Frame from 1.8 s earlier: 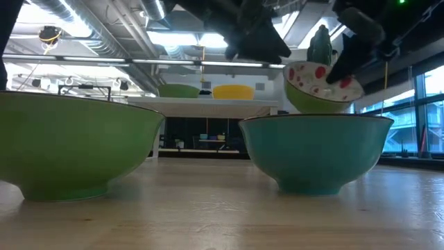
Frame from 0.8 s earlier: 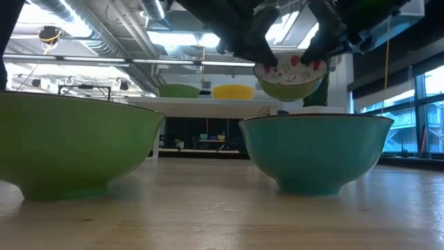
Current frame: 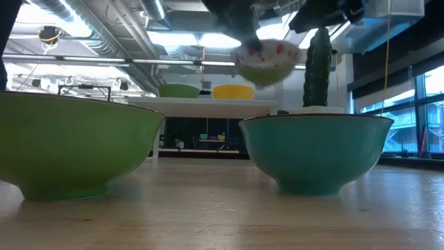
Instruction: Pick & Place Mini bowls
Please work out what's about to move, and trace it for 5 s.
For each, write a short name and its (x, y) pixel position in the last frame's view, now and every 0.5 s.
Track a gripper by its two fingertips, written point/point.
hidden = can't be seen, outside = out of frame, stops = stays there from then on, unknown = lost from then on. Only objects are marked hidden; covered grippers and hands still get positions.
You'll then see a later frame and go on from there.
green bowl with red pattern: (266, 62) (206, 35) (185, 71) (183, 78) (181, 85) stops
robot's left gripper: (258, 50)/(258, 50) (195, 28)/(196, 28) (174, 65)/(174, 65) (171, 79)/(172, 79) (165, 81)/(171, 80) (159, 70)/(165, 70) (187, 46)/(189, 41) (189, 57)/(189, 54) (181, 47)/(182, 47) (185, 50)/(185, 50) (185, 49)/(185, 49)
robot's right gripper: (292, 26)/(297, 30) (309, 62)/(316, 63) (309, 64)/(315, 65) (309, 64)/(315, 65) (307, 65)/(313, 67) (303, 67)/(310, 68) (273, 80)/(280, 83) (268, 77)/(274, 78) (265, 80)/(273, 77) (251, 54)/(251, 54) (253, 61)/(254, 60)

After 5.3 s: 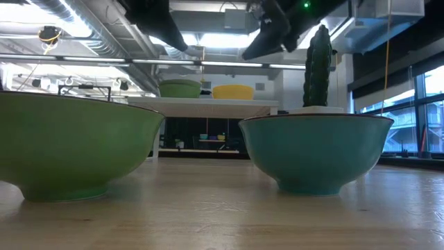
green bowl with red pattern: (67, 142) (67, 142) (67, 142) (68, 143) (69, 143) (71, 143) (79, 144) (88, 144) (96, 145) (104, 144) (140, 129)
robot's left gripper: (186, 50)/(186, 50) (190, 70)/(190, 70) (185, 65)/(183, 62) (161, 82)/(142, 68) (140, 125)/(117, 115) (129, 132)/(127, 131) (141, 130)/(139, 130) (146, 129)/(144, 129) (148, 129)/(146, 129) (155, 102)/(154, 102) (168, 84)/(168, 84)
robot's right gripper: (245, 56)/(246, 57) (239, 46)/(239, 47) (252, 77)/(252, 78) (261, 96)/(261, 98) (255, 89)/(256, 93) (255, 89)/(256, 93) (256, 88)/(256, 92) (256, 88)/(256, 93) (256, 87)/(257, 92) (259, 88)/(258, 92) (262, 92)/(262, 96)

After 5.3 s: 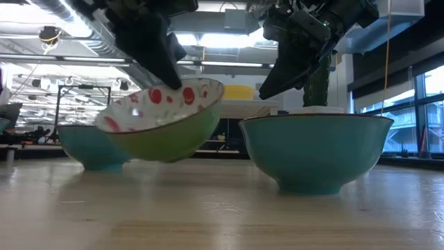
green bowl with red pattern: (162, 120) (179, 112) (196, 105) (209, 99) (198, 103) (197, 78) (198, 46) (194, 34) (190, 49) (187, 59) (194, 74)
robot's left gripper: (180, 88)/(180, 87) (194, 86)/(194, 85) (195, 83)/(195, 83) (206, 74)/(206, 74) (200, 78)/(200, 78) (199, 67)/(199, 67) (191, 26)/(191, 25) (178, 25)/(178, 25) (176, 39)/(176, 38) (171, 49)/(172, 49) (179, 65)/(179, 65)

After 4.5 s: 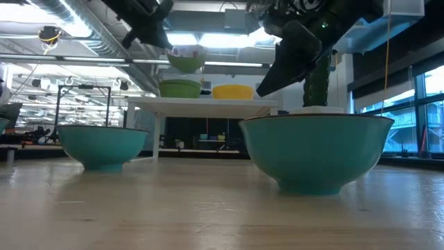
green bowl with red pattern: (187, 59) (194, 74) (197, 70) (193, 58) (191, 58) (188, 64) (182, 77) (178, 84) stops
robot's left gripper: (171, 49)/(172, 49) (179, 65)/(179, 65) (182, 61)/(182, 61) (179, 50)/(179, 49) (178, 45)/(178, 45) (175, 60)/(175, 59) (168, 63)/(168, 63) (161, 73)/(164, 71) (159, 45)/(161, 39) (116, 76)/(115, 70) (148, 58)/(134, 50)
robot's right gripper: (259, 92)/(260, 93) (260, 92)/(261, 94) (260, 93)/(261, 94) (262, 94)/(263, 96) (271, 103)/(274, 102) (272, 103)/(275, 103) (272, 103)/(274, 103) (272, 103)/(274, 103) (273, 104)/(275, 103) (263, 97)/(265, 97) (263, 97)/(265, 98)

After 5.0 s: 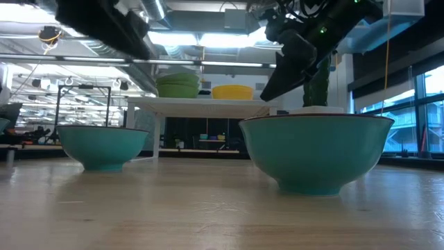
teal bowl: (102, 147) (102, 147) (104, 147) (107, 136) (149, 100) (191, 65) (199, 73) (199, 79) (203, 85) stops
robot's left gripper: (148, 58)/(134, 50) (127, 118)/(107, 120) (94, 156)/(81, 159) (96, 141)/(95, 141) (127, 76)/(126, 76) (187, 67)/(187, 67) (202, 76)/(202, 76) (200, 81)/(199, 81) (203, 98)/(201, 100) (200, 51)/(198, 53) (85, 59)/(67, 49)

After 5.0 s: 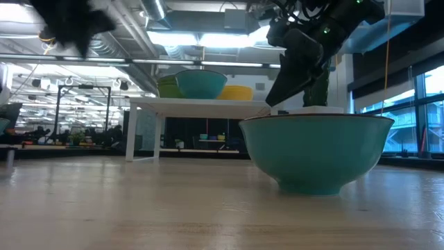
teal bowl: (1, 126) (1, 126) (2, 127) (27, 92) (109, 25) (181, 11) (195, 29) (200, 57) (199, 73) (200, 79) (201, 79)
robot's left gripper: (85, 59)/(67, 49) (6, 125)/outside outside (32, 101)/(31, 101) (131, 25)/(131, 25) (172, 3)/(172, 2) (183, 27)/(183, 27) (187, 62)/(187, 62) (187, 69)/(188, 68) (184, 69)/(188, 66) (211, 18)/(209, 11)
robot's right gripper: (268, 101)/(270, 103) (264, 92)/(266, 95) (266, 91)/(267, 94) (265, 91)/(266, 94) (266, 91)/(267, 94) (267, 93)/(268, 96) (267, 93)/(268, 96) (268, 94)/(269, 97) (269, 95)/(270, 97) (269, 95)/(270, 97) (274, 99)/(276, 99)

